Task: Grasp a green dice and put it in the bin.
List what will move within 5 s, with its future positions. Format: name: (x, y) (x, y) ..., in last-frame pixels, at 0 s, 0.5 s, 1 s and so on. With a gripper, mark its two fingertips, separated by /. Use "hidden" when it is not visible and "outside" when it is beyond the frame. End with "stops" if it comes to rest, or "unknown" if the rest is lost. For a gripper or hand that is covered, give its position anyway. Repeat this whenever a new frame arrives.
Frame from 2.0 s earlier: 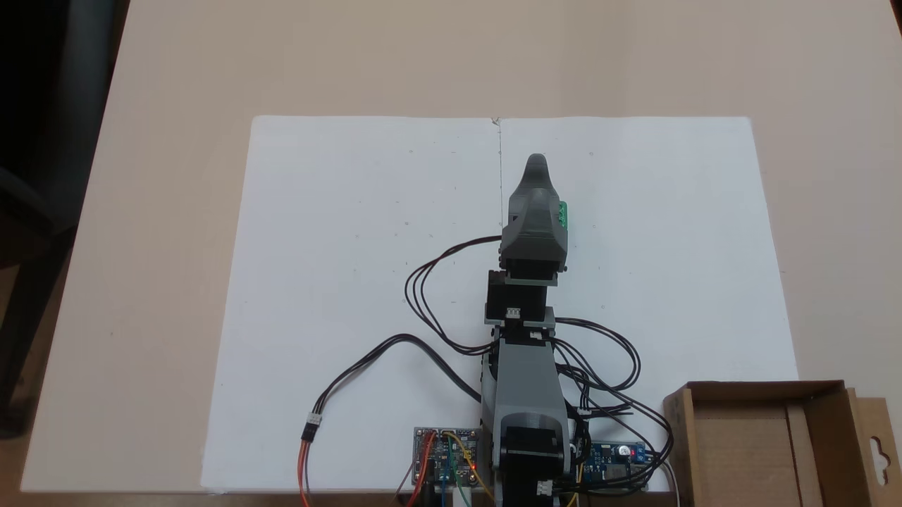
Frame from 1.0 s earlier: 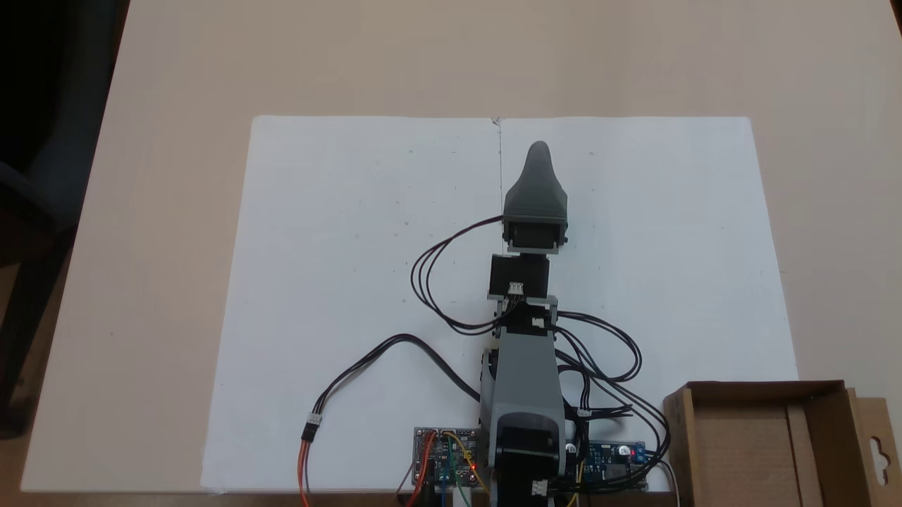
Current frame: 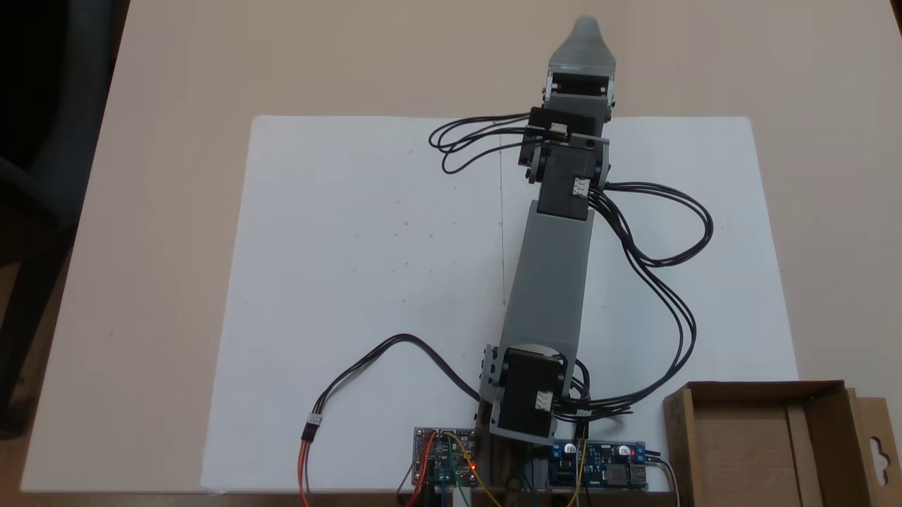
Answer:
gripper: outside/(574, 54) (593, 145)/(570, 195) (586, 191)/(560, 234) (600, 175)/(568, 217) (591, 159)/(562, 202) (580, 156)/(555, 197) (573, 146)/(553, 190) (568, 159)/(550, 203) (566, 152)/(549, 196) (567, 166)/(549, 208) (563, 180)/(549, 213)

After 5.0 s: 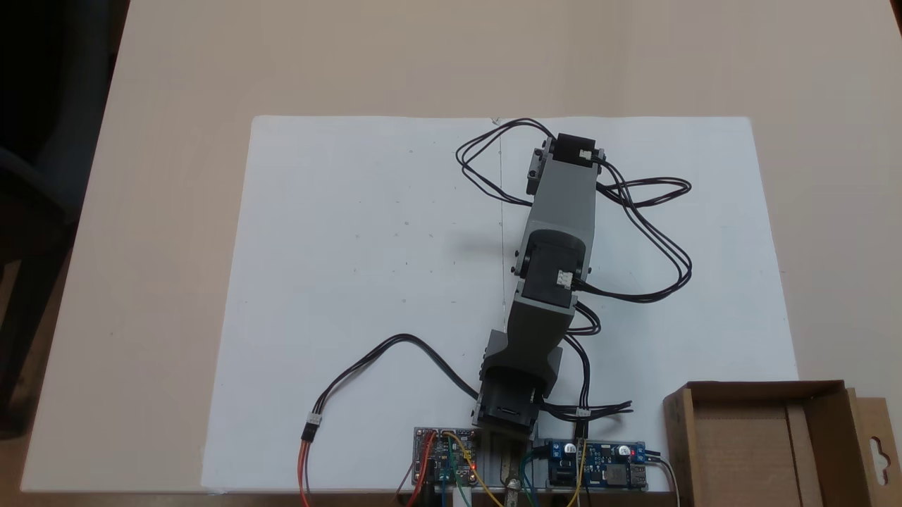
gripper: (563, 180)/(549, 213) (559, 181)/(547, 211) (555, 184)/(543, 214) (553, 191)/(545, 212) (586, 125)/(576, 149) (756, 189)/(728, 206) (876, 379)/(838, 370) (876, 438)/(827, 416) (892, 409)/(833, 389) (778, 119)/(729, 162) (526, 23)/(523, 82)

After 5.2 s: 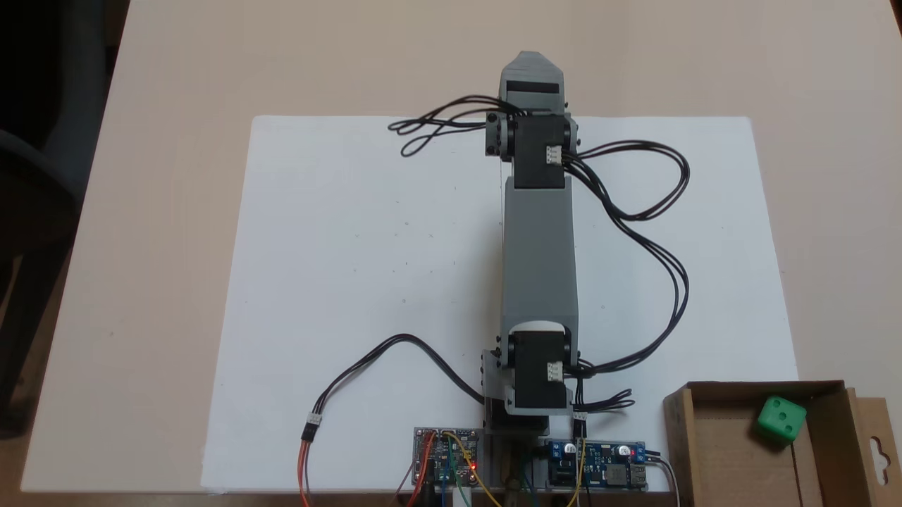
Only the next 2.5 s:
gripper: (521, 27)/(519, 84) (521, 72)/(518, 123) (521, 88)/(517, 129) (524, 148)/(520, 183) (521, 170)/(517, 199) (529, 160)/(523, 176)

